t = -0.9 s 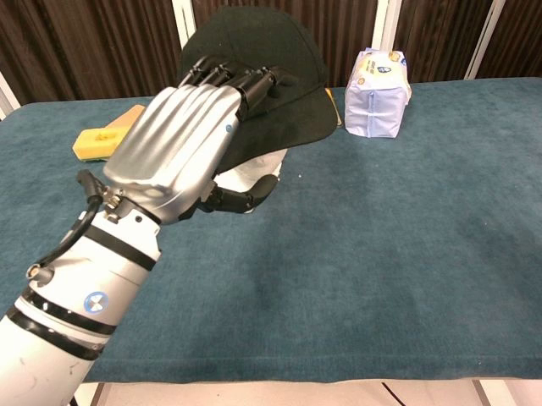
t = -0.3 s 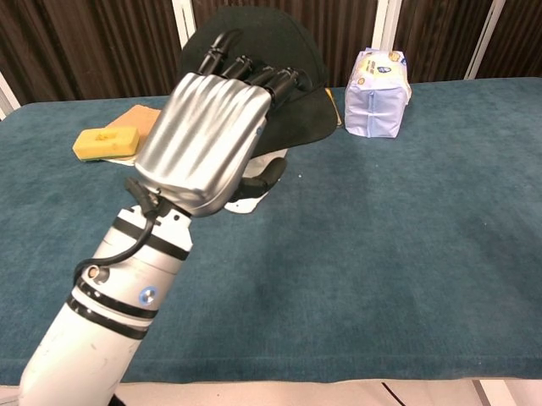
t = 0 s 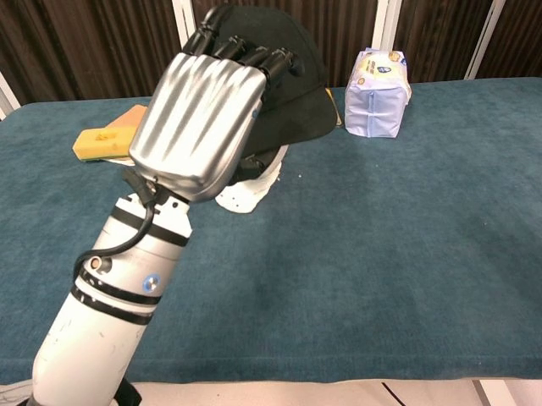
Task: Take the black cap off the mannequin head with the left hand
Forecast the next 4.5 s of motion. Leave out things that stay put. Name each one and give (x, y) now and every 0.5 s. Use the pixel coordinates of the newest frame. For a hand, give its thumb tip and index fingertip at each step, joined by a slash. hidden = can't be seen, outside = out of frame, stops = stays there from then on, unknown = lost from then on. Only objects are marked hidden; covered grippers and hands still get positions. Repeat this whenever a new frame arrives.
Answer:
black baseball cap: (254, 85) (251, 74) (260, 70) (262, 13) (227, 7) (162, 11) (121, 82) (104, 158) (96, 199) (96, 220)
left robot hand: (278, 145)/(300, 72) (270, 126)/(276, 99) (286, 118)/(288, 100) (290, 40)/(293, 19) outside outside (135, 165)/(165, 155) (113, 203)/(161, 158) (86, 266)/(145, 183) (33, 328)/(107, 219)

